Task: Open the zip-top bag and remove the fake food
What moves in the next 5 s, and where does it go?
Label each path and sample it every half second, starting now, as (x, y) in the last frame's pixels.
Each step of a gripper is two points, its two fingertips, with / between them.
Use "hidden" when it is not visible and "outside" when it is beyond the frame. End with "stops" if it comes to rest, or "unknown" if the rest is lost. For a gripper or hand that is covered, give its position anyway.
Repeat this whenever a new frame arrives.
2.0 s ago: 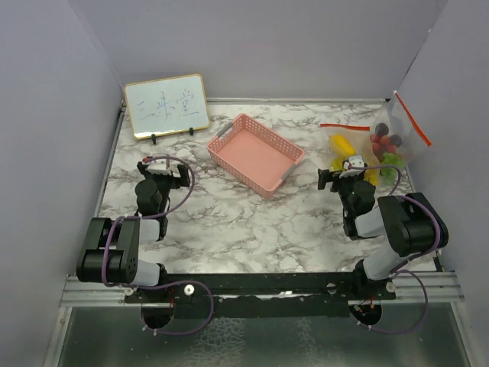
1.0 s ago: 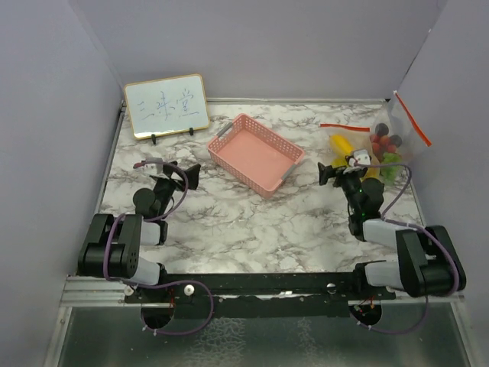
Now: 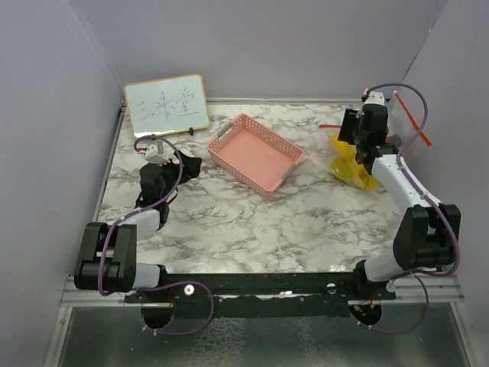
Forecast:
clear zip-top bag with yellow fake food: (350, 154) (339, 150) (313, 139) (294, 148) (293, 148) (284, 151) (270, 151) (263, 148) (257, 143) (251, 144) (248, 148)
pink plastic basket: (256, 154) (256, 154) (256, 154) (256, 154) (256, 154) (256, 154) (256, 154) (255, 154) (232, 164) (203, 181) (200, 175)
robot's left gripper: (184, 164)/(201, 158) (218, 155)/(238, 158) (242, 128)/(256, 140) (261, 121)/(264, 139) (263, 125)/(263, 128) (257, 130)/(257, 130) (249, 131)/(249, 131) (244, 120)/(244, 120) (241, 114)/(241, 114) (240, 113)/(240, 113) (236, 112)/(236, 112)
robot's right gripper: (344, 129)/(359, 131) (348, 125)/(349, 125) (328, 120)/(329, 120) (313, 126)/(313, 125) (311, 125)/(311, 125) (309, 129)/(312, 123) (308, 121)/(318, 117) (297, 135)/(302, 135) (264, 155)/(266, 154) (223, 176)/(224, 175) (230, 172)/(231, 172)

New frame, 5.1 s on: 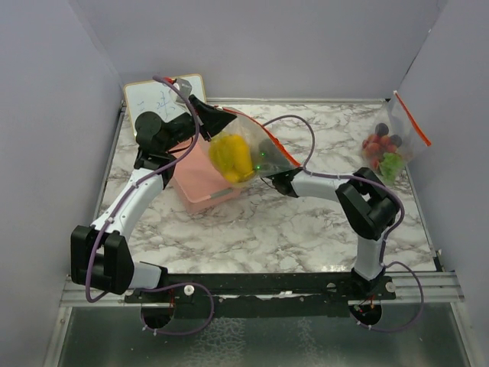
clear zip-top bag with yellow fake food: (248, 148) (217, 149) (208, 147) (220, 147) (255, 147) (276, 151) (276, 159) (277, 160) (278, 160) (279, 159) (275, 156)
pink plastic basket: (201, 172) (187, 174) (187, 171) stops
robot's left gripper: (235, 112)/(235, 112) (229, 109)/(230, 109) (221, 107)/(221, 107) (218, 108)/(218, 108) (257, 119)/(257, 119) (274, 131)/(274, 131) (273, 145)/(273, 145) (274, 145)/(274, 145) (276, 143)/(276, 143) (276, 142)/(276, 142) (269, 130)/(269, 130)
robot's right gripper: (230, 168)/(231, 168) (210, 175)/(211, 175) (212, 176)/(217, 176) (222, 171)/(242, 170) (314, 142)/(331, 148) (288, 137)/(297, 133) (266, 139)/(275, 131) (261, 142)/(269, 135) (265, 136)/(272, 130) (268, 133)/(271, 131) (269, 130)/(272, 128)

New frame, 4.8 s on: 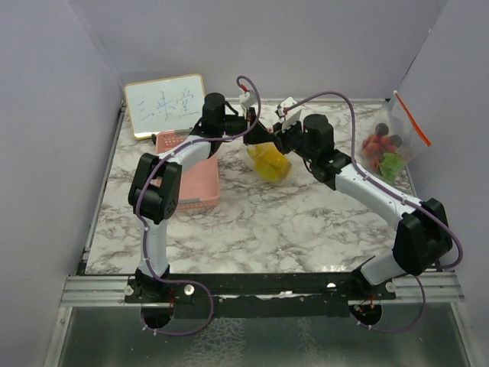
clear zip-top bag with yellow fake food: (279, 157) (270, 156) (270, 155) (270, 153) (270, 151) (273, 150) (277, 148) (276, 150) (275, 152) (275, 154) (273, 156)
robot's left gripper: (273, 137)/(273, 137) (264, 128)/(264, 128) (259, 124)/(259, 124) (262, 128)/(262, 128) (263, 129)/(263, 129) (267, 117)/(265, 126) (266, 109)/(265, 121) (263, 108)/(265, 119) (267, 113)/(267, 122) (269, 123)/(269, 123) (269, 126)/(269, 126)
robot's right gripper: (271, 134)/(274, 131) (270, 132)/(278, 126) (270, 131)/(281, 122) (262, 122)/(270, 114) (265, 122)/(266, 121) (270, 119)/(270, 118) (278, 117)/(279, 116) (276, 122)/(276, 121) (275, 127)/(275, 126) (274, 128)/(275, 128) (271, 129)/(276, 124)

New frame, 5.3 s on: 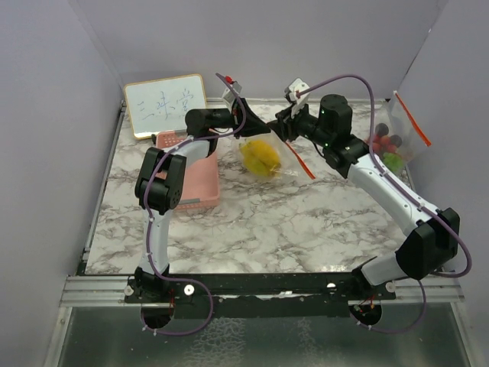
clear zip-top bag with yellow fake food: (272, 158) (272, 158) (272, 157) (268, 151) (265, 144) (261, 143) (260, 148) (266, 155) stops
robot's left gripper: (269, 128)/(269, 128) (270, 129)/(270, 129) (270, 128)/(270, 128) (269, 125)/(269, 125) (253, 108)/(253, 108) (251, 98)/(251, 98) (266, 126)/(266, 126) (268, 130)/(268, 130) stops
robot's right gripper: (268, 123)/(274, 116) (267, 126)/(274, 118) (268, 130)/(272, 125) (270, 126)/(271, 125) (279, 144)/(280, 143) (296, 162)/(297, 161) (288, 157)/(301, 149) (288, 146)/(291, 144) (286, 143)/(291, 140) (284, 141)/(290, 138) (282, 144)/(287, 140)

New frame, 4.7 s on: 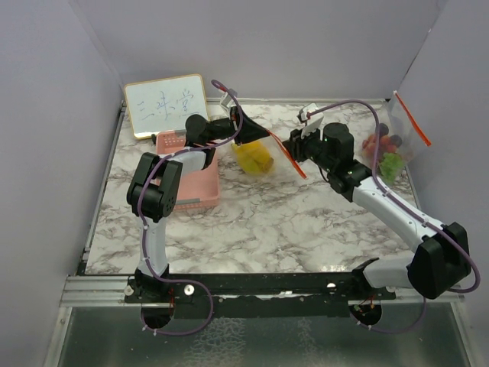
clear zip-top bag with yellow fake food: (265, 156) (265, 156) (264, 156) (264, 156) (264, 156) (264, 156) (264, 156) (264, 156) (262, 159) (259, 163) (258, 166)
robot's left gripper: (269, 132)/(269, 132) (269, 131)/(269, 131) (269, 131)/(269, 131) (270, 131)/(270, 131) (270, 131)/(270, 131) (269, 133)/(269, 133) (269, 133)/(269, 133) (270, 133)/(270, 133) (271, 127)/(268, 137) (265, 104)/(275, 114) (251, 107)/(268, 115)
robot's right gripper: (283, 142)/(289, 138) (281, 144)/(286, 141) (281, 144)/(285, 142) (283, 138)/(289, 134) (285, 136)/(291, 132) (285, 136)/(291, 132) (288, 135)/(294, 131) (282, 138)/(297, 128) (282, 148)/(284, 147) (282, 148)/(283, 148) (285, 154)/(292, 150)

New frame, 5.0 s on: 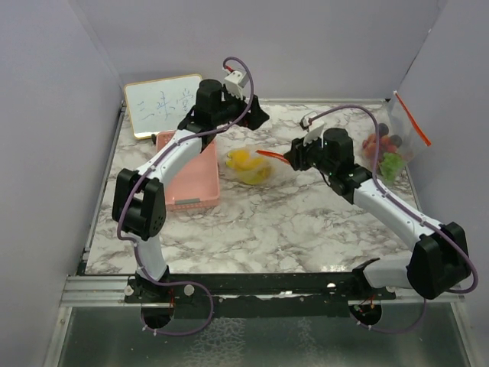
clear zip-top bag with yellow fake food: (258, 166) (258, 167) (261, 173) (266, 180) (266, 183) (266, 186) (266, 189) (266, 189) (266, 187) (280, 177) (343, 147)
robot's left gripper: (251, 107)/(268, 116) (254, 128)/(265, 134) (261, 152)/(271, 157) (263, 178)/(271, 184) (259, 179)/(271, 187) (254, 168)/(274, 181) (255, 168)/(276, 182) (256, 170)/(277, 185) (259, 172)/(279, 187) (265, 175)/(283, 191) (260, 167)/(279, 181)
robot's right gripper: (285, 154)/(292, 150) (295, 173)/(296, 173) (298, 167)/(299, 167) (300, 182)/(305, 182) (299, 189)/(307, 190) (291, 217)/(299, 219) (286, 215)/(293, 217) (283, 208)/(290, 211) (283, 205)/(287, 208) (293, 180)/(293, 180) (327, 119)/(327, 119)

